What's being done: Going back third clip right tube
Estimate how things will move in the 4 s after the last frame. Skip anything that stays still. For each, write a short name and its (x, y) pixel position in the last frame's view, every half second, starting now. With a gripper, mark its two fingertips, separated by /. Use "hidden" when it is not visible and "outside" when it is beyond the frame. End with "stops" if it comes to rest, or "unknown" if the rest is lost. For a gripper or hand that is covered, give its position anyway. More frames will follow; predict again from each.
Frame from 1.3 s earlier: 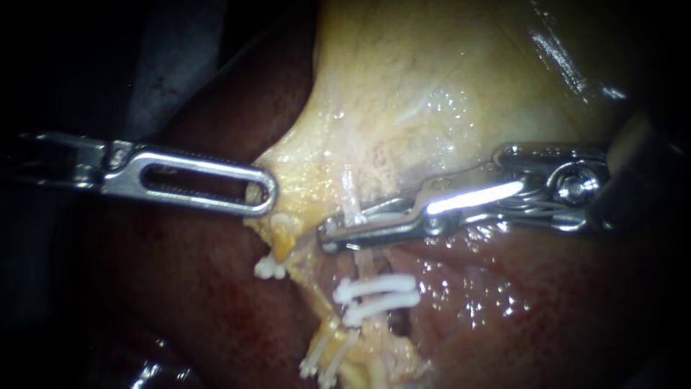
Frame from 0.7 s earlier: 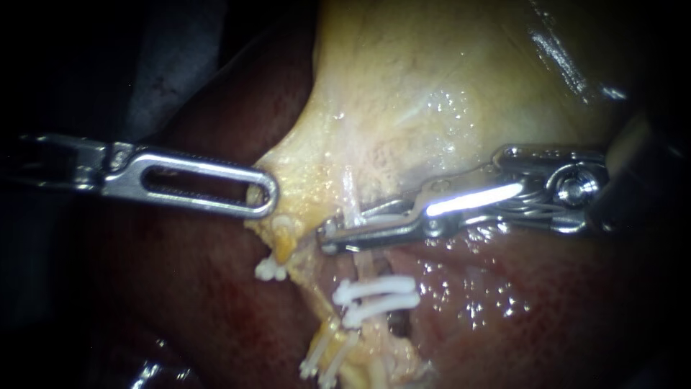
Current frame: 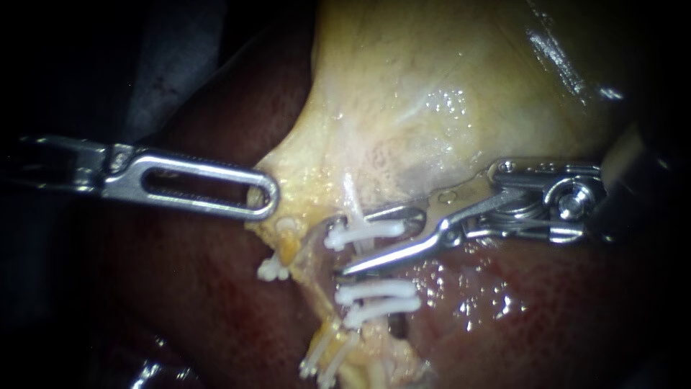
white surgical clip: (364, 232) (362, 232) (359, 232) (360, 232) (362, 231) (365, 231) (366, 234) (373, 236) (387, 236)
yellow gallbladder: (442, 106) (442, 106) (442, 107) (442, 107) (442, 107) (443, 108) (444, 109) (448, 111) (457, 113)
left gripper: (279, 198)/(273, 200) (279, 198)/(273, 200) (279, 198)/(273, 200) (279, 198)/(273, 200) (279, 199)/(273, 201) (279, 200)/(274, 202) (281, 202)/(275, 204) (291, 209)/(286, 211) (315, 225)/(309, 226)
right gripper: (331, 221)/(341, 272) (337, 219)/(347, 274) (343, 216)/(354, 276) (353, 209)/(364, 271) (364, 199)/(377, 261) (387, 186)/(402, 249) (426, 167)/(443, 235) (450, 157)/(468, 229) (451, 159)/(468, 235)

